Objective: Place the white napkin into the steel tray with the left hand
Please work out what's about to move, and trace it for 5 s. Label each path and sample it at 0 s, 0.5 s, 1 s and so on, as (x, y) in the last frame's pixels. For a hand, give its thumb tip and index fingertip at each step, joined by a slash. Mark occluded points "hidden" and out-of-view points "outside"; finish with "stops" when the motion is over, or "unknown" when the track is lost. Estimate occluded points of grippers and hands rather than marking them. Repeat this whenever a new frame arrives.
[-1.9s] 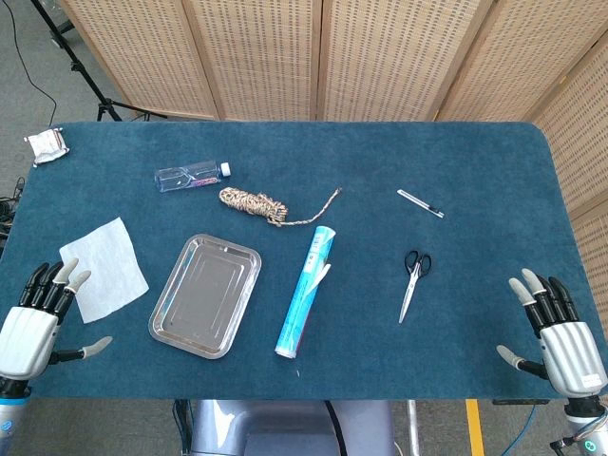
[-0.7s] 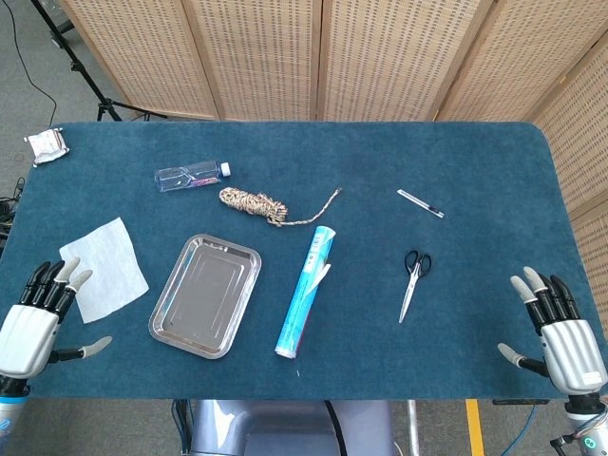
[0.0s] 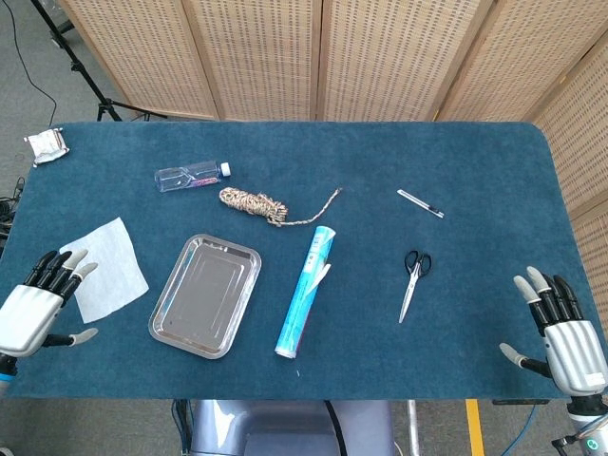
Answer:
left robot hand: (96, 331)/(96, 265) (86, 315)/(97, 277) (81, 316)/(90, 295) (75, 315)/(81, 303) (72, 312)/(77, 301) (68, 314)/(73, 303) (66, 312)/(71, 302) (68, 314)/(71, 298) (71, 315)/(72, 297) (74, 312)/(74, 296) (76, 309)/(77, 296)
right robot hand: (502, 345)/(516, 278) (503, 344)/(518, 277) (504, 343)/(523, 276) (506, 342)/(524, 275) (506, 341)/(526, 275) (507, 340)/(527, 274) (508, 340)/(528, 273) (508, 340)/(530, 273) stops

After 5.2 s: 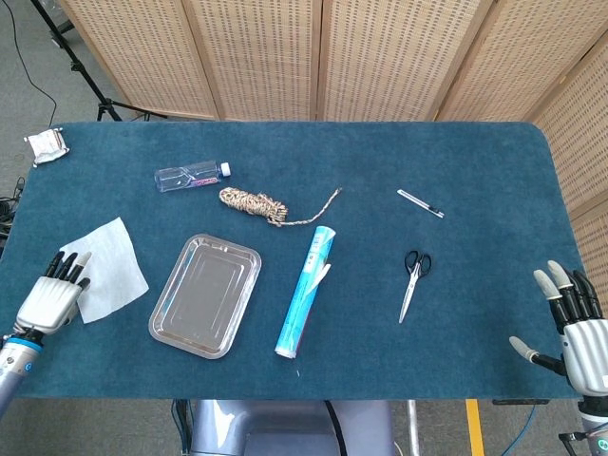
white napkin: (105, 270) (105, 270) (105, 269) (105, 268) (106, 264) (106, 253) (119, 241) (146, 244) (178, 254) (203, 269) (206, 283)
left robot hand: (77, 308)/(78, 296) (80, 307)/(81, 296) (81, 302)/(81, 296) (80, 297)/(81, 294) (79, 292)/(81, 287) (81, 277)/(82, 270) (94, 259)/(95, 253) (119, 262)/(121, 257) (149, 277)/(152, 272) (169, 292)/(171, 288) (168, 301)/(172, 296)
right robot hand: (511, 338)/(536, 272) (510, 339)/(535, 273) (510, 339)/(535, 273) (510, 339)/(535, 273) (510, 339)/(534, 273) (511, 339)/(536, 273) (513, 339)/(539, 272) (515, 338)/(543, 270) (517, 337)/(546, 270) stops

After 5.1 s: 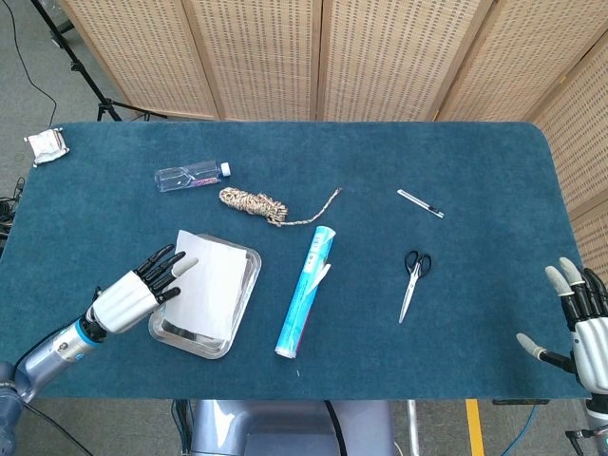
left robot hand: (167, 302)/(171, 297) (168, 306)/(172, 301) (165, 306)/(170, 302) (162, 304)/(169, 299) (158, 300)/(167, 295) (158, 293)/(173, 279) (166, 298)/(185, 273) (178, 311)/(198, 279) (184, 316)/(197, 281) (187, 318)/(198, 283) (192, 321)/(202, 287)

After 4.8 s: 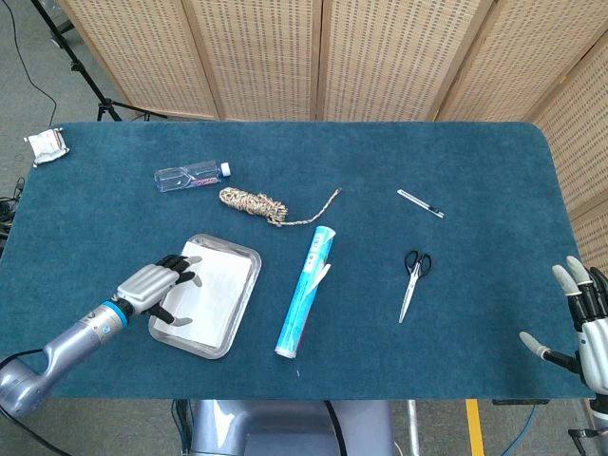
left robot hand: (190, 320)/(200, 285) (195, 323)/(203, 289) (203, 327)/(212, 292) (209, 327)/(217, 294) (211, 327)/(221, 292) (214, 322)/(222, 289) (218, 321)/(225, 287) (220, 323)/(230, 283) (219, 335)/(235, 293) (214, 355)/(234, 313) (210, 369)/(227, 327)
right robot hand: (522, 333)/(555, 267) (523, 333)/(558, 266) (525, 333)/(560, 266) (526, 333)/(565, 266) stops

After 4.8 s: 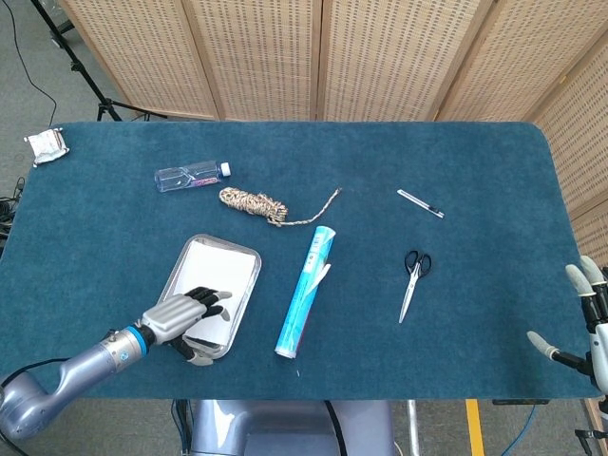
left robot hand: (211, 362)/(228, 319) (208, 380)/(226, 338) (204, 382)/(222, 342) (200, 384)/(218, 344) (197, 382)/(215, 342) (194, 381)/(211, 341) (190, 381)/(207, 341) (186, 380)/(204, 340) (189, 369)/(208, 327) (192, 348)/(212, 299) (165, 344)/(176, 290)

